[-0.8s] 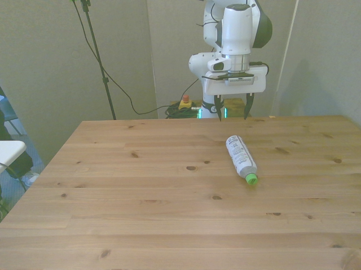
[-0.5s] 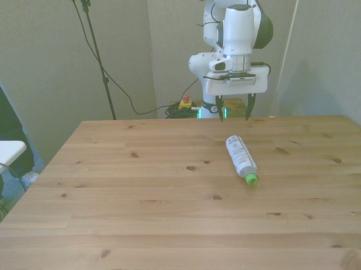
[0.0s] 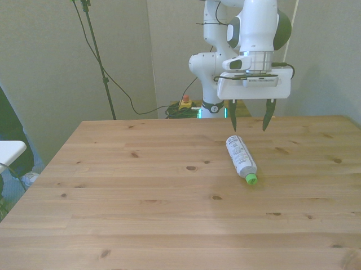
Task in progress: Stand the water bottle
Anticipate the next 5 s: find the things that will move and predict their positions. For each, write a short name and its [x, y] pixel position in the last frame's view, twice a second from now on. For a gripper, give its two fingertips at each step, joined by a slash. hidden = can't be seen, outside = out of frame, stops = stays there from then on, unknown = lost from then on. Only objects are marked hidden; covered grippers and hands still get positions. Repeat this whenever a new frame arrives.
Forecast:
white water bottle with green cap: [241, 158] [241, 158] [241, 158] [241, 158] [243, 158] [246, 157] [248, 156] [256, 156] [265, 155] [274, 166] [284, 195]
robot gripper: [235, 132]/[264, 131] [237, 164]/[270, 164] [236, 173]/[268, 174] [235, 183]/[266, 184] [240, 182]/[266, 184] [246, 179]/[267, 180] [252, 177]/[268, 177] [262, 164]/[277, 165] [272, 148]/[289, 151] [282, 150]/[300, 154] [290, 179]/[311, 183]

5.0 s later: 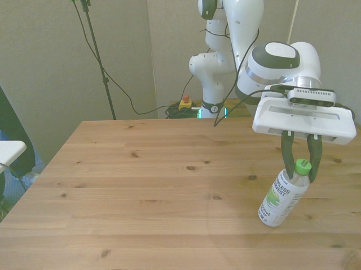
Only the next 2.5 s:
robot gripper: [290, 179]/[311, 183] [286, 173]/[313, 178] [281, 168]/[315, 172] [275, 159]/[314, 163] [268, 135]/[302, 138] [263, 120]/[295, 123]

